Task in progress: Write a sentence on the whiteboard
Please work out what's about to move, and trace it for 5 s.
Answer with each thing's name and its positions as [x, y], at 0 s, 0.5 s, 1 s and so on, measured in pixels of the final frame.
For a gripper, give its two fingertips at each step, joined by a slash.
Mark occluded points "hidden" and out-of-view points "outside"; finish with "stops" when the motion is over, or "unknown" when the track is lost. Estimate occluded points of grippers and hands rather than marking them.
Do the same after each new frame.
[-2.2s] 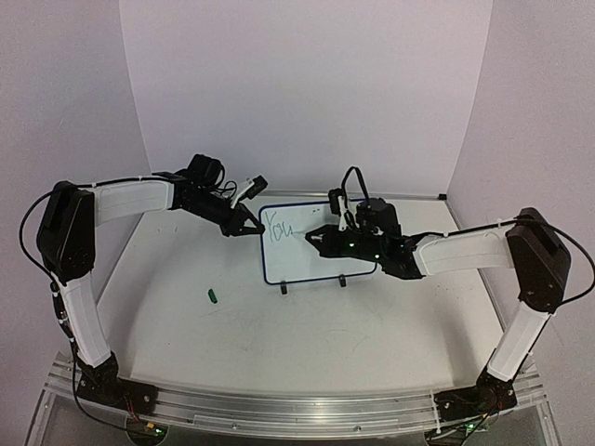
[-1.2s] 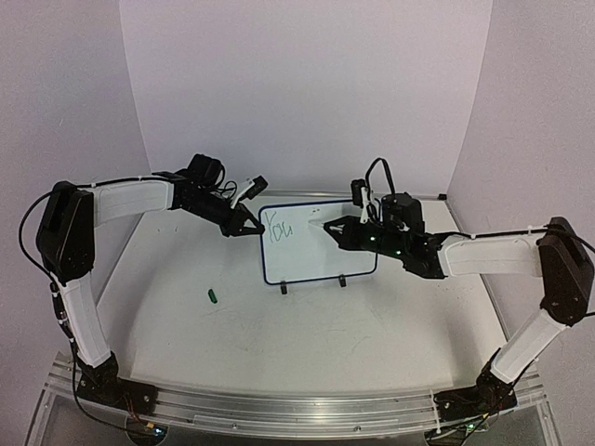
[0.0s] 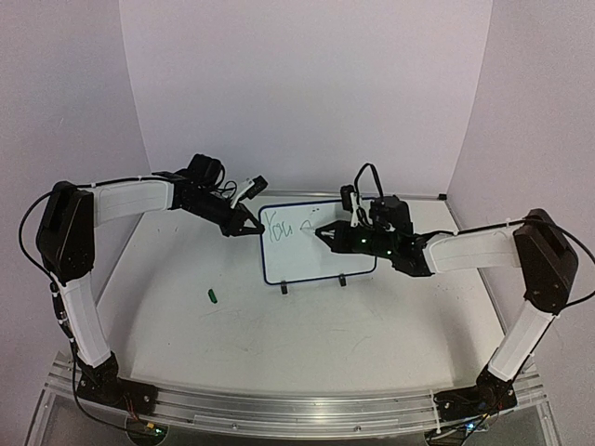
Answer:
white marker pen: [317, 231] [327, 228] [332, 227] [331, 226] [330, 227] [329, 236] [331, 232] [333, 229] stops
right gripper: [316, 230]/[315, 233] [325, 227]/[325, 231] [330, 226]/[330, 229] [329, 225]/[329, 228] [329, 225]/[329, 229] [328, 235]/[328, 238] [330, 231]/[329, 234] [332, 228]/[331, 232] stops

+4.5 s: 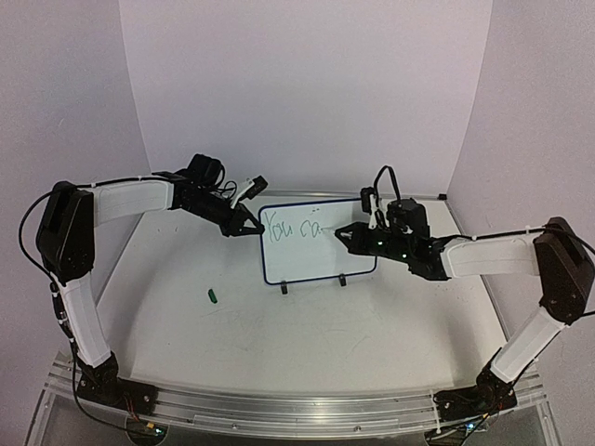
white marker pen: [337, 232] [337, 228] [337, 225] [337, 230] [338, 232] [338, 226] [342, 228] [347, 236] [360, 230] stops
right gripper: [336, 230]/[335, 234] [336, 226]/[335, 231] [336, 223]/[335, 228] [337, 228]/[336, 232] [337, 230]/[336, 234] [337, 224]/[337, 229] [341, 226]/[340, 230] [347, 234]/[346, 238] [359, 228]/[358, 233] stops

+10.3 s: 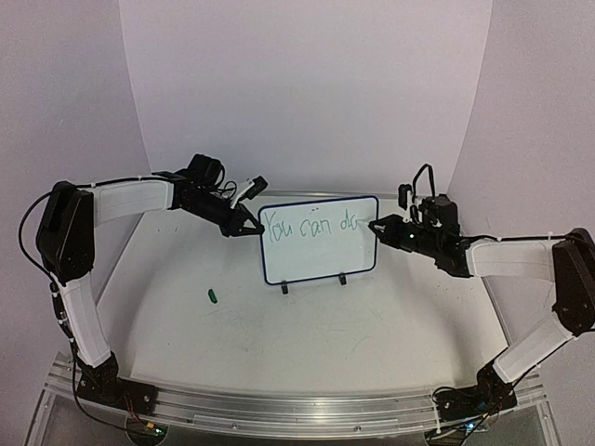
white marker pen: [370, 225] [358, 225] [334, 240] [307, 259] [292, 263] [288, 263] [288, 265] [291, 261] [292, 256] [291, 254] [290, 264]
right gripper: [369, 223]/[368, 227] [357, 223]/[356, 227] [332, 238]/[332, 241] [304, 258]/[304, 262] [290, 262]/[290, 266] [286, 262]/[286, 267] [288, 264]/[288, 268] [290, 260]/[290, 264] [290, 255]/[290, 259] [289, 253]/[289, 257] [289, 263]/[289, 267]

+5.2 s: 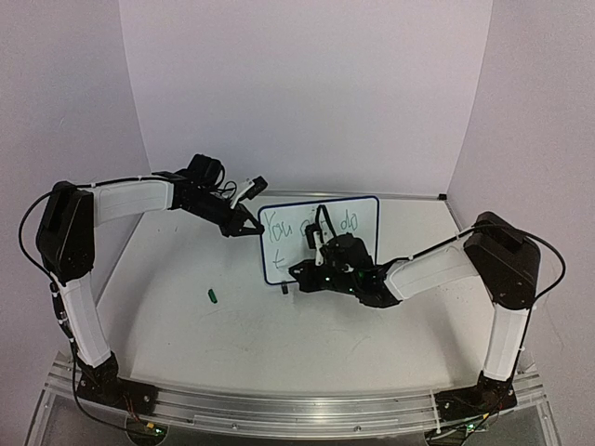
white marker pen: [290, 269] [296, 270] [302, 255] [301, 255] [300, 266] [300, 267] [304, 263] [306, 265] [308, 270] [312, 267] [314, 260]
right gripper: [289, 269]/[289, 272] [295, 269]/[295, 273] [300, 254]/[300, 257] [300, 254]/[300, 258] [299, 264]/[298, 268] [299, 266]/[298, 270] [303, 262]/[302, 266] [305, 264]/[305, 267] [307, 269]/[306, 273] [311, 266]/[310, 269] [313, 260]/[313, 263]

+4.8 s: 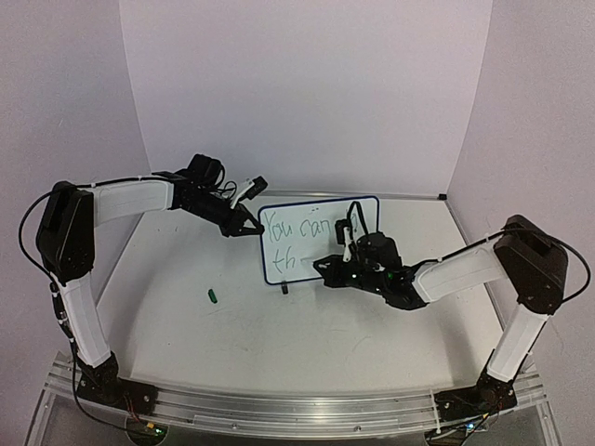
right gripper: [313, 262]/[313, 266] [313, 258]/[313, 262] [314, 265]/[313, 269] [315, 264]/[314, 268] [315, 252]/[314, 256] [313, 252]/[313, 256] [315, 253]/[315, 257] [322, 255]/[322, 259] [323, 255]/[323, 259] [321, 258]/[321, 261] [320, 261]/[320, 265]

